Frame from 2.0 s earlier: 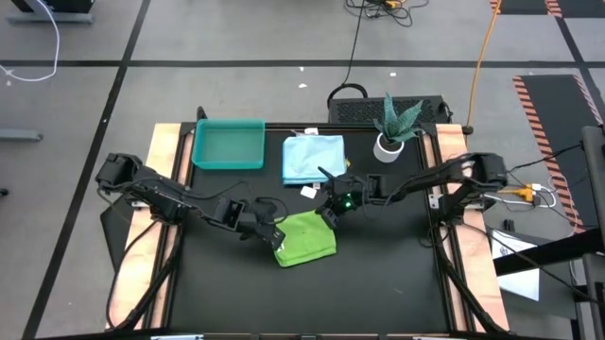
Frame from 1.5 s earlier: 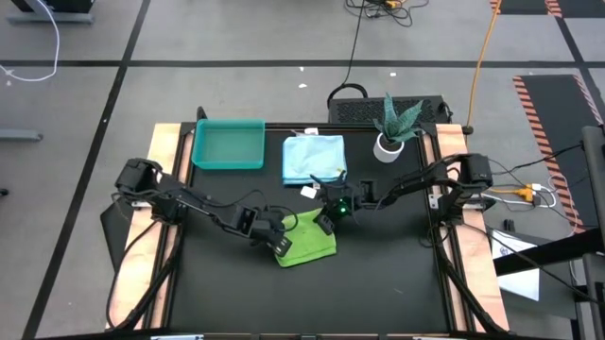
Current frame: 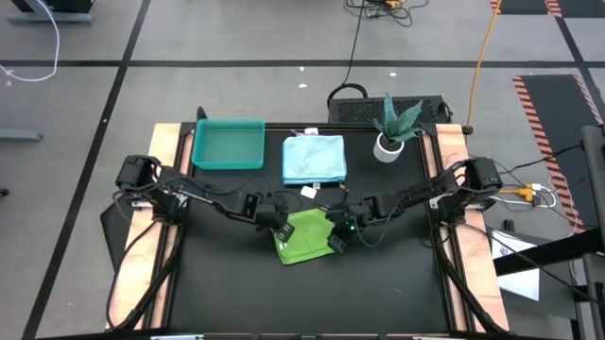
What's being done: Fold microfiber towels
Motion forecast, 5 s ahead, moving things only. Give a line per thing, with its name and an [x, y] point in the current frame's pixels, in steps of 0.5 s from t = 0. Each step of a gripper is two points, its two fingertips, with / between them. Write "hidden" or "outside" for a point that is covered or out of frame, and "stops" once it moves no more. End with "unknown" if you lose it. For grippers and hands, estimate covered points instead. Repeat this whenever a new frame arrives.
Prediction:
robot's left gripper: [283, 223]/[283, 223] [280, 226]/[280, 226] [280, 225]/[280, 225] [293, 213]/[293, 213] [288, 215]/[289, 216] [288, 218]/[288, 218] [287, 217]/[289, 219] [288, 216]/[290, 218] [288, 214]/[290, 217] [268, 222]/[271, 224] [276, 235]/[278, 236]
robot's right gripper: [328, 239]/[328, 239] [332, 240]/[332, 240] [337, 246]/[337, 246] [327, 227]/[327, 227] [330, 216]/[330, 216] [331, 215]/[331, 215] [338, 217]/[342, 212] [337, 230]/[342, 226] [333, 231]/[337, 228] stops

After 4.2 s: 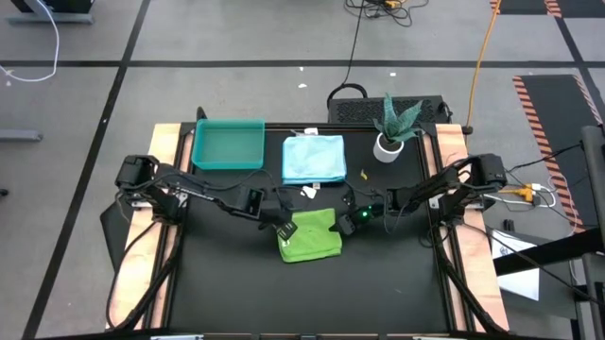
green microfiber towel: [308, 235] [308, 235] [308, 235] [307, 233] [306, 231] [306, 231] [306, 231] [307, 230] [306, 225] [303, 201] [311, 162]
robot's left gripper: [285, 214]/[287, 217] [274, 233]/[277, 235] [277, 231]/[279, 232] [276, 215]/[286, 220] [267, 212]/[277, 218] [273, 212]/[283, 218] [276, 217]/[286, 222] [290, 219]/[290, 219] [291, 216]/[291, 216] [291, 188]/[291, 188] [287, 144]/[287, 144]
robot's right gripper: [329, 230]/[334, 227] [329, 230]/[334, 227] [330, 231]/[334, 228] [330, 231]/[334, 228] [328, 227]/[332, 224] [330, 226]/[335, 223] [331, 225]/[334, 223] [331, 221]/[331, 221] [322, 220]/[322, 220] [313, 206]/[313, 206] [330, 160]/[330, 160]

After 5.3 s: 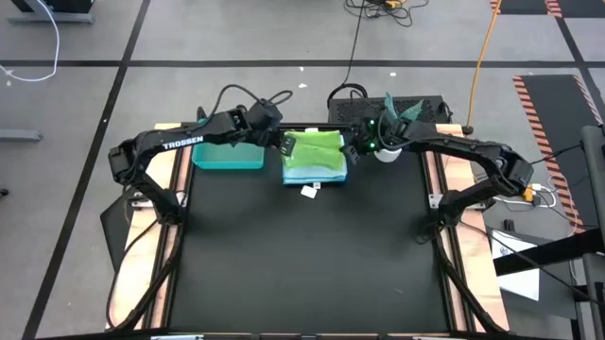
green microfiber towel: [314, 150] [317, 156] [315, 154] [315, 153] [315, 153] [315, 153] [315, 156] [314, 159] [314, 159] [313, 161] [309, 179]
stack of folded blue towels: [314, 160] [314, 160] [314, 160] [314, 160] [314, 160] [314, 160] [314, 160] [313, 164] [313, 164] [312, 166] [307, 184]
robot's left gripper: [286, 139]/[286, 139] [297, 149]/[297, 149] [290, 140]/[290, 140] [285, 133]/[291, 137] [288, 137]/[294, 141] [299, 136]/[305, 140] [297, 152]/[303, 157] [291, 133]/[297, 138] [297, 143]/[304, 148] [296, 149]/[303, 154] [291, 170]/[296, 176]
robot's right gripper: [341, 150]/[341, 150] [338, 155]/[338, 155] [338, 152]/[338, 152] [337, 150]/[340, 147] [343, 141]/[348, 137] [325, 154]/[329, 151] [324, 169]/[328, 166] [327, 152]/[331, 149] [330, 151]/[333, 148] [327, 161]/[331, 158] [326, 179]/[330, 176]

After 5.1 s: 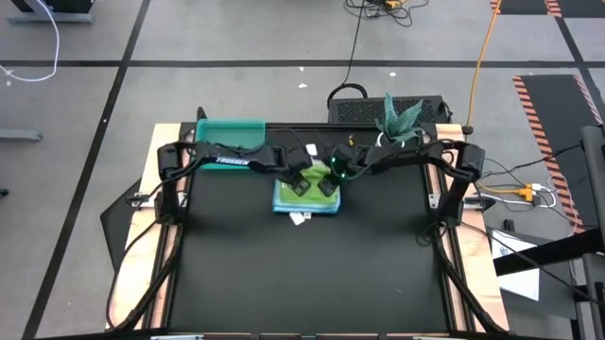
green microfiber towel: [308, 183] [307, 197] stops
stack of folded blue towels: [306, 188] [304, 201] stops
robot's left gripper: [291, 175]/[296, 180] [285, 180]/[291, 186] [278, 163]/[285, 170] [279, 169]/[286, 176] [287, 180]/[292, 187] [284, 175]/[289, 182] [280, 178]/[285, 185] [281, 177]/[285, 185] [291, 176]/[296, 183] [290, 170]/[295, 178] [290, 170]/[295, 177]
robot's right gripper: [327, 187]/[330, 184] [329, 196]/[332, 193] [327, 202]/[330, 198] [327, 221]/[329, 217] [327, 200]/[329, 195] [329, 199]/[332, 195] [343, 210]/[347, 207] [339, 231]/[343, 229] [337, 215]/[342, 216] [340, 210]/[345, 211] [336, 214]/[341, 215]

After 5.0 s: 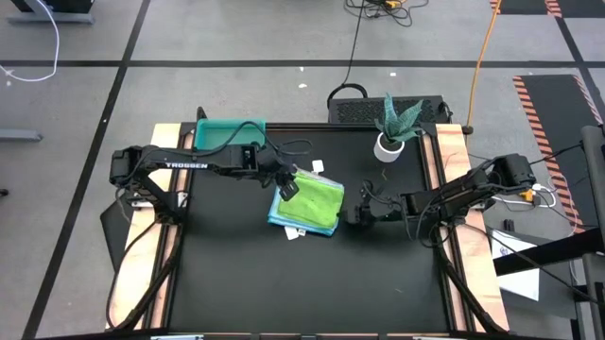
robot's left gripper: [290, 170]/[295, 177] [290, 170]/[295, 177] [290, 172]/[296, 179] [290, 173]/[296, 179] [290, 172]/[296, 179] [290, 170]/[295, 177] [291, 172]/[296, 179] [268, 176]/[275, 181] [269, 195]/[276, 198] stops
robot's right gripper: [336, 214]/[341, 215] [336, 224]/[341, 223] [336, 226]/[343, 224] [337, 212]/[345, 211] [330, 206]/[338, 207] [327, 214]/[335, 216] [331, 213]/[339, 215] [324, 210]/[333, 211] [324, 215]/[332, 215] stops

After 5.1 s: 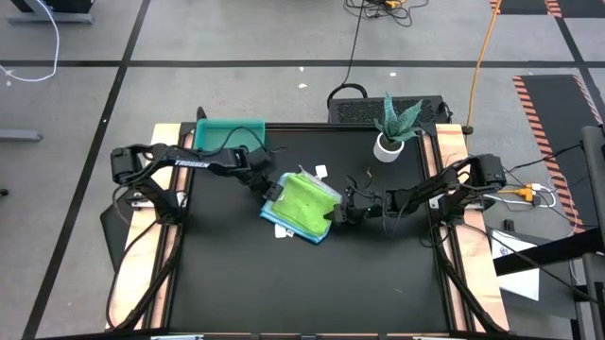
robot's left gripper: [271, 194]/[277, 197] [268, 190]/[279, 195] [280, 198]/[291, 202] [275, 199]/[284, 201] [275, 188]/[282, 191] [269, 190]/[278, 195] [276, 195]/[285, 199] [273, 189]/[283, 194] [270, 188]/[280, 193] [270, 189]/[281, 194] [274, 194]/[284, 199]

